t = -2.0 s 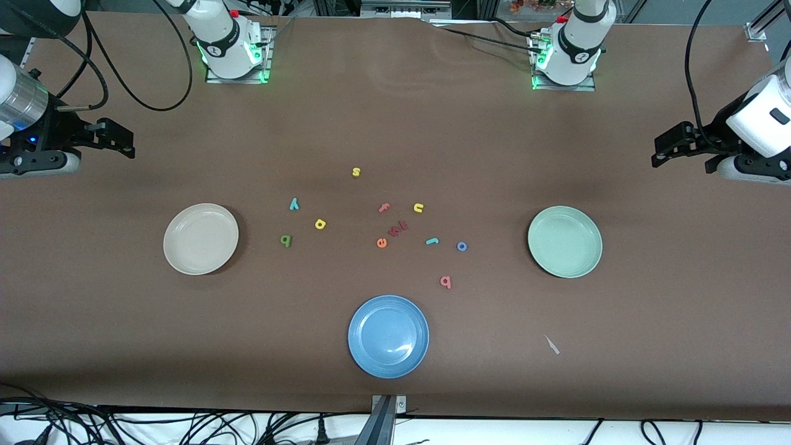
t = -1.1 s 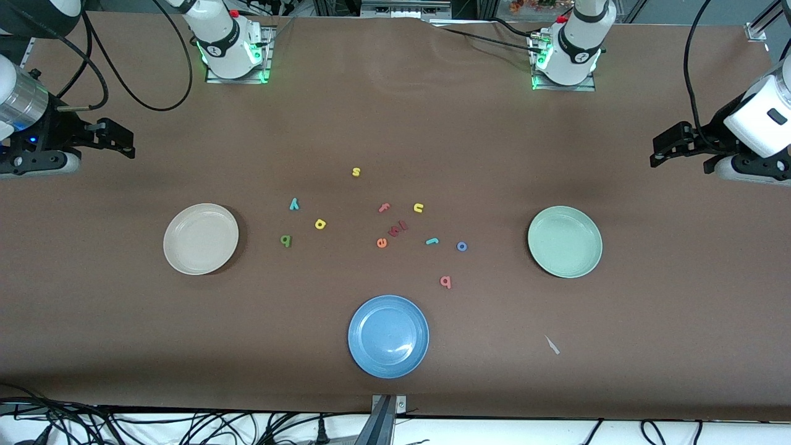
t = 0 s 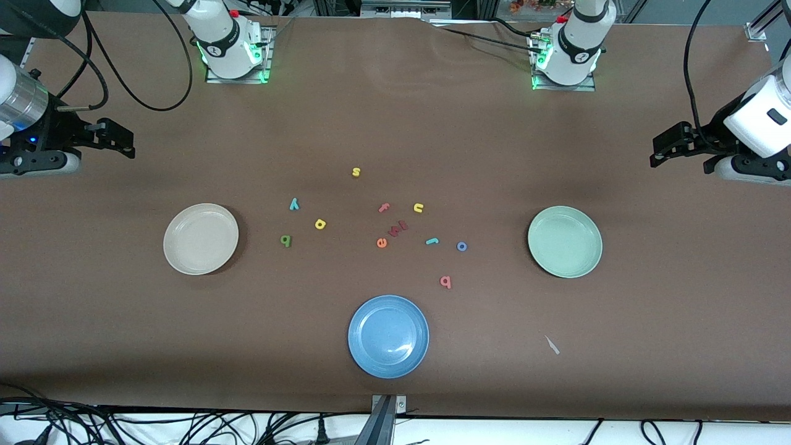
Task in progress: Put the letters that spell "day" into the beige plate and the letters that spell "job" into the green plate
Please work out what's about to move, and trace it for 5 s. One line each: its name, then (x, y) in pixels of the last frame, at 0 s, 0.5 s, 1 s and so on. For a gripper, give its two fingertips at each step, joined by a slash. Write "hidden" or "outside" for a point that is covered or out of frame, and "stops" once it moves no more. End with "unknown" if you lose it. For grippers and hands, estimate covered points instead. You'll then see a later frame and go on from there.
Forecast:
robot's left gripper: (651, 162)/(699, 167) (651, 162)/(699, 167) (651, 162)/(699, 167) (651, 162)/(699, 167) (642, 161)/(690, 168) (608, 163)/(654, 173) (550, 164)/(591, 183) (510, 197)/(537, 225) (480, 219)/(505, 246) (459, 237)/(485, 258) (445, 233)/(472, 249)
robot's right gripper: (83, 159)/(132, 155) (83, 159)/(132, 155) (83, 158)/(132, 155) (85, 159)/(134, 155) (99, 167)/(145, 162) (129, 174)/(174, 167) (160, 185)/(202, 177) (201, 198)/(240, 191) (239, 209)/(275, 204) (262, 208)/(295, 208) (272, 208)/(304, 208)

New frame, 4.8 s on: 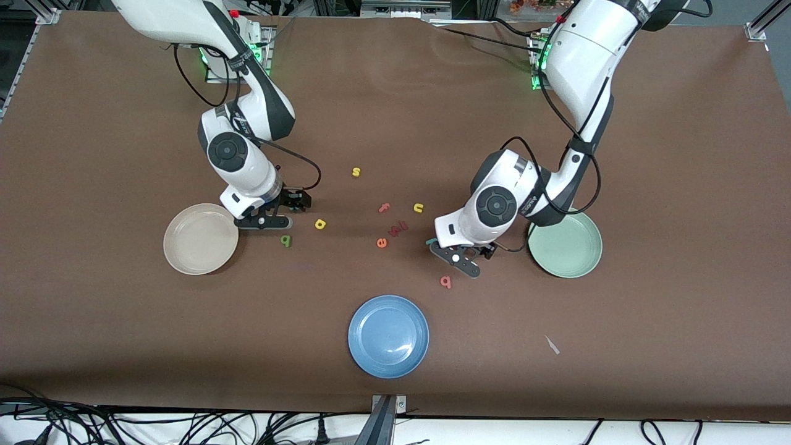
robot's left gripper: (445, 232)/(473, 250) (448, 237)/(469, 250) (448, 239)/(466, 249) (451, 241)/(467, 250) (455, 244)/(463, 248) (463, 243)/(471, 247) (510, 243)/(519, 247) (554, 236)/(563, 239) (559, 234)/(567, 238) (557, 232)/(566, 235) (551, 230)/(571, 238)
robot's right gripper: (270, 208)/(302, 209) (276, 206)/(306, 206) (277, 206)/(307, 206) (278, 205)/(307, 205) (279, 206)/(305, 206) (283, 207)/(303, 207) (285, 208)/(300, 208) (287, 208)/(297, 208) (288, 208)/(296, 208) (284, 208)/(293, 208) (256, 220)/(265, 218)

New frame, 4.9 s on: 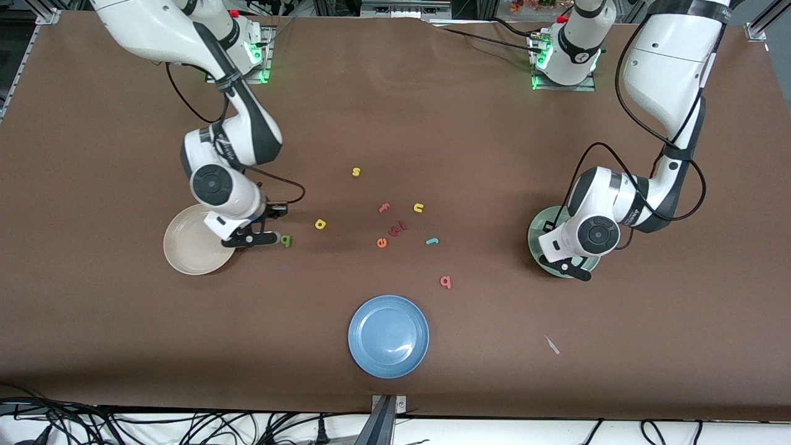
robot's left gripper: (553, 231)/(569, 237) (545, 229)/(576, 241) (510, 229)/(542, 246) (469, 231)/(497, 252) (439, 232)/(460, 257) (425, 227)/(442, 252) (423, 235)/(430, 250) (423, 235)/(429, 249) (424, 234)/(429, 248) (428, 238)/(429, 240) (436, 237)/(437, 239)
robot's right gripper: (265, 217)/(274, 216) (223, 230)/(232, 227) (201, 242)/(216, 235) (225, 240)/(257, 235) (244, 237)/(277, 239) (262, 239)/(293, 244) (269, 241)/(297, 245) (274, 240)/(295, 243) (277, 241)/(292, 243) stops

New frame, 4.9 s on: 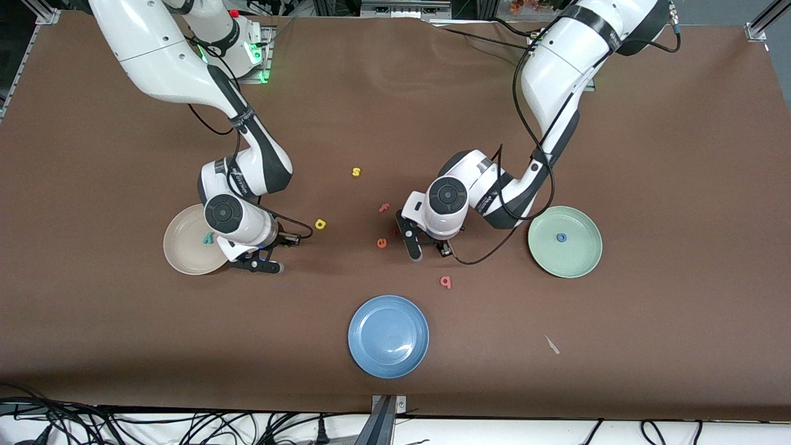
robot's left gripper: (433, 237)/(434, 240) (482, 235)/(483, 237) (534, 238)/(536, 241) (548, 239)/(549, 241) (550, 242)/(551, 244) (543, 243)/(544, 245) (547, 240)/(554, 250) (547, 232)/(565, 261) (513, 232)/(540, 258) (481, 246)/(514, 261) (453, 262)/(488, 269)
robot's right gripper: (280, 241)/(289, 243) (278, 241)/(287, 242) (243, 239)/(253, 238) (218, 236)/(228, 234) (207, 233)/(217, 230) (207, 235)/(238, 226) (246, 227)/(278, 223) (282, 220)/(314, 224) (297, 219)/(327, 226) (303, 219)/(333, 225) (307, 220)/(333, 225)

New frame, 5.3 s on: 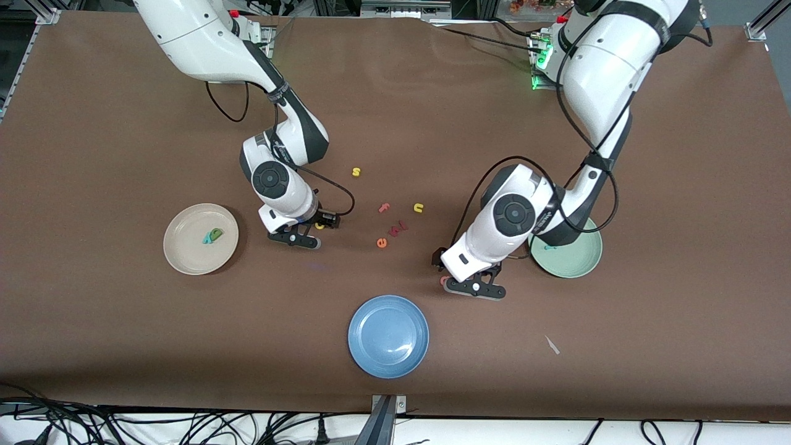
yellow letter a: (320, 224) (320, 224) (320, 224) (317, 227) (293, 234) hidden (200, 235) hidden hidden hidden (200, 235)
robot's left gripper: (440, 266)/(474, 272) (433, 275)/(466, 282) (428, 275)/(460, 282) (433, 277)/(450, 280) (436, 277)/(447, 279) (437, 280)/(446, 282) (462, 255)/(471, 257) (505, 238)/(515, 239) (552, 223)/(562, 225) (570, 224)/(579, 226) (570, 220)/(579, 222)
robot's right gripper: (308, 221)/(331, 225) (313, 222)/(328, 225) (315, 223)/(325, 225) (316, 224)/(325, 225) (292, 234)/(302, 234) (231, 240)/(242, 237) (191, 236)/(201, 232) (197, 234)/(226, 227) (218, 215)/(254, 211) (196, 185)/(237, 181) (187, 181)/(229, 177)

